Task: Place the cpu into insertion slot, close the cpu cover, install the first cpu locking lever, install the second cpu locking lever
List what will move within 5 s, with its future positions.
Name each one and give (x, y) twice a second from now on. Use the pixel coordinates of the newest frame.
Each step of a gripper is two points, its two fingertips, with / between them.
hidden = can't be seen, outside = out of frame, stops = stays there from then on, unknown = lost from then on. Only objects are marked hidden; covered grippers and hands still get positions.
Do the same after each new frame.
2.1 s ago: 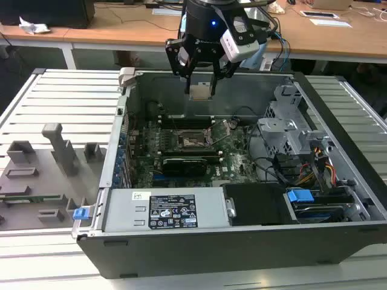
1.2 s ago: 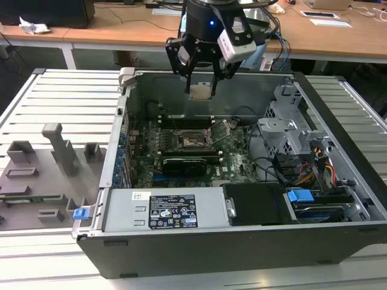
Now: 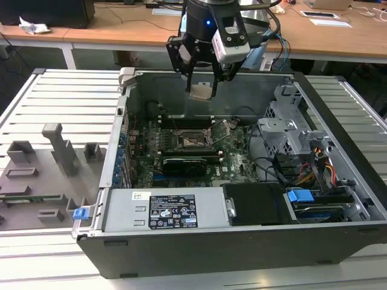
gripper: (211, 96)/(191, 92) (212, 96)/(191, 92) (212, 97)/(192, 92) (212, 97)/(192, 91) (213, 98)/(193, 91) (213, 99)/(194, 91) (213, 100)/(195, 92) (213, 101)/(196, 92) (213, 102)/(196, 93) stops

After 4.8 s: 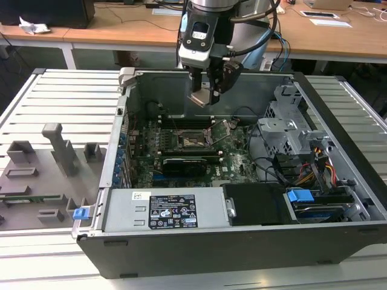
gripper: (212, 104)/(197, 94) (212, 105)/(198, 94) (211, 106)/(198, 95) (211, 107)/(199, 95) (211, 107)/(199, 95) (210, 108)/(200, 96) (210, 109)/(201, 96) (210, 109)/(202, 96) (209, 110)/(203, 97) stops

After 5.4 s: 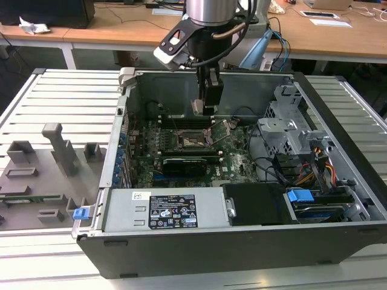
silver CPU chip: (201, 107) (201, 108) (201, 109) (201, 111) (200, 112) (200, 113) (200, 113) (199, 115) (199, 117) (198, 118) (198, 120)
gripper: (207, 115)/(204, 102) (207, 117)/(204, 104) (207, 119)/(204, 105) (206, 120)/(204, 107) (206, 121)/(204, 108) (205, 122)/(203, 108) (205, 123)/(203, 110) (204, 123)/(202, 110) (203, 125)/(202, 112) (203, 126)/(201, 114) (202, 128)/(201, 116)

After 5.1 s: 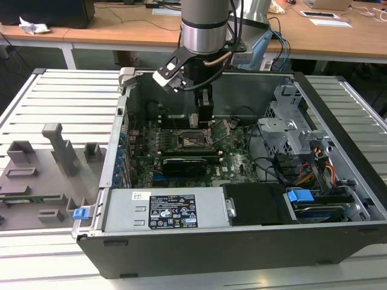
silver CPU chip: (198, 120) (197, 121) (196, 122) (195, 123) (195, 124) (194, 125) (194, 127) (193, 130) (193, 131) stops
gripper: (202, 129)/(201, 116) (202, 130)/(200, 117) (201, 131)/(199, 118) (200, 131)/(198, 118) (199, 132)/(197, 119) (198, 134)/(197, 122) (198, 136)/(197, 124) (197, 138)/(196, 125) (197, 139)/(196, 127) stops

